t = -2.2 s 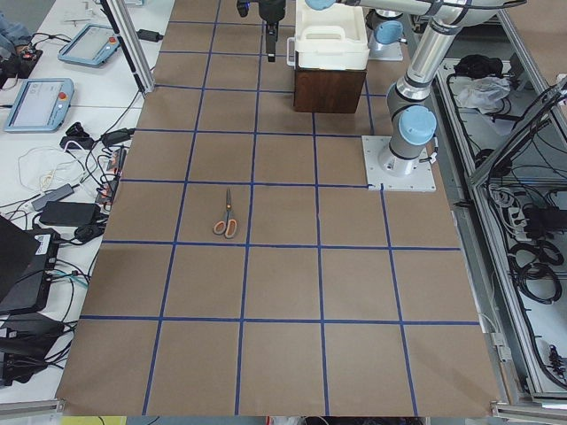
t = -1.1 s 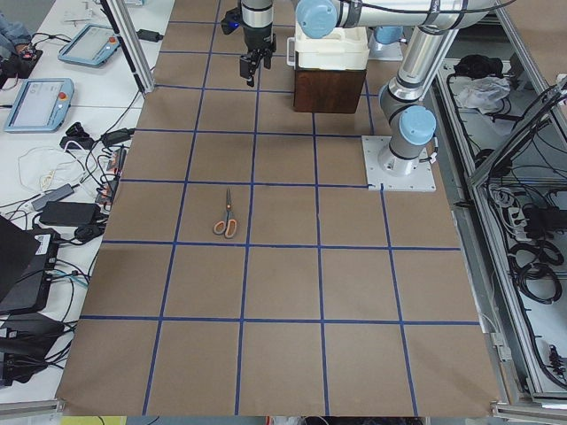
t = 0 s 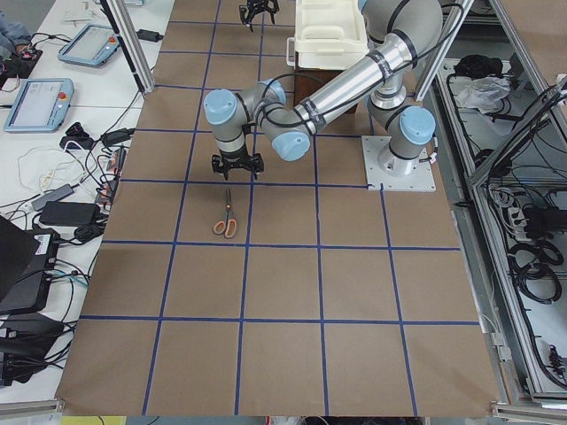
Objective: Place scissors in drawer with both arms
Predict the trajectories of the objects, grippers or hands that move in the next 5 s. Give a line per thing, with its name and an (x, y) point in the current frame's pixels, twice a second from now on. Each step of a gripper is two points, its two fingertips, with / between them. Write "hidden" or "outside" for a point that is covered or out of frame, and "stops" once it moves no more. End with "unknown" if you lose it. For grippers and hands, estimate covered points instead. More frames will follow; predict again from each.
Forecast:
orange-handled scissors: (227, 219) (227, 219) (227, 219) (227, 219) (227, 219) (227, 219) (227, 219) (225, 220) (224, 221) (220, 217) (216, 212)
robot's left gripper: (229, 178)/(256, 177) (221, 201)/(246, 202) (220, 210)/(245, 210) (217, 214)/(242, 214) (216, 216)/(240, 217) (217, 217)/(239, 217) (221, 217)/(236, 217) (222, 218)/(233, 219) (221, 218)/(230, 219) (217, 218)/(226, 218) (214, 209)/(223, 210)
robot's right gripper: (253, 33)/(272, 25) (256, 46)/(276, 40) (264, 54)/(284, 48) (269, 56)/(288, 49) (270, 59)/(289, 52) (272, 59)/(291, 52) (273, 61)/(291, 53) (274, 62)/(292, 54) (274, 64)/(292, 57) (272, 67)/(290, 60) (265, 68)/(284, 61)

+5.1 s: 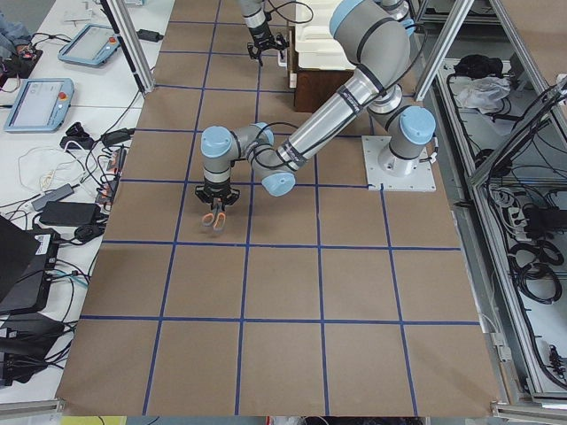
orange-handled scissors: (215, 212) (216, 199) (217, 186) (224, 167) (235, 141) (246, 116) (250, 110) (253, 104) (256, 99) (256, 98) (255, 94)
wooden drawer with white handle: (311, 58) (305, 58) (299, 58) (294, 58) (287, 58) (281, 58) (278, 58) (274, 58) stops
robot's left gripper: (214, 209)/(223, 210) (214, 202)/(224, 203) (215, 188)/(224, 189) (220, 163)/(230, 164) (230, 132)/(240, 133) (244, 114)/(253, 114) (251, 100)/(261, 100) (254, 98)/(264, 98) stops
robot's right gripper: (264, 67)/(283, 61) (258, 67)/(277, 61) (253, 67)/(273, 61) (247, 68)/(267, 63) (244, 66)/(264, 61) (241, 66)/(260, 61) (237, 66)/(257, 62) (233, 65)/(253, 60) (231, 64)/(250, 59) stops

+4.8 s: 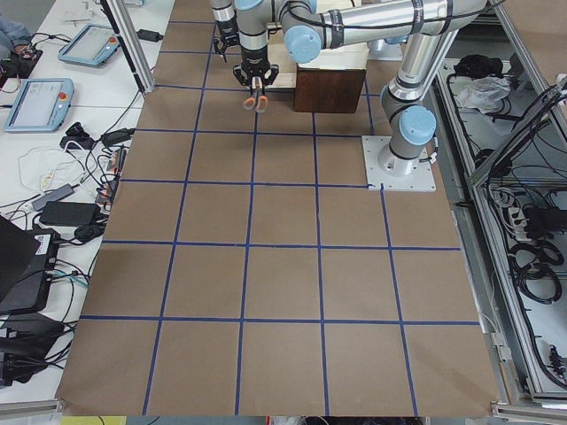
orange-handled scissors: (256, 97) (255, 91) (253, 86) (255, 77) (261, 63) (266, 57) (270, 56) (271, 58) (273, 59) (275, 60) (277, 61)
robot's left gripper: (253, 95)/(263, 95) (253, 93)/(263, 93) (248, 90)/(257, 90) (252, 71)/(261, 71) (258, 61)/(266, 60) (262, 55)/(270, 55) (267, 57)/(275, 55) (268, 57)/(276, 56) (271, 60)/(278, 59) stops
robot's right gripper: (228, 64)/(247, 60) (226, 60)/(246, 55) (226, 40)/(244, 32) (231, 11)/(241, 0) outside outside outside outside stops

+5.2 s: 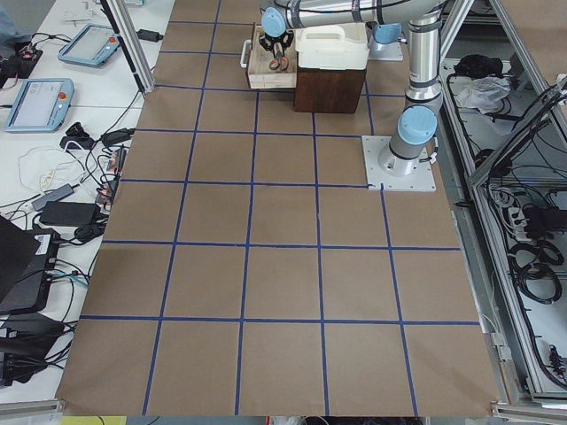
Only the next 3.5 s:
robot's left gripper: (276, 57)/(284, 55) (273, 53)/(286, 51) (260, 46)/(276, 44) (246, 47)/(266, 41) (248, 66)/(270, 55) (256, 104)/(271, 84) (258, 84)/(263, 66) (266, 67)/(267, 49)

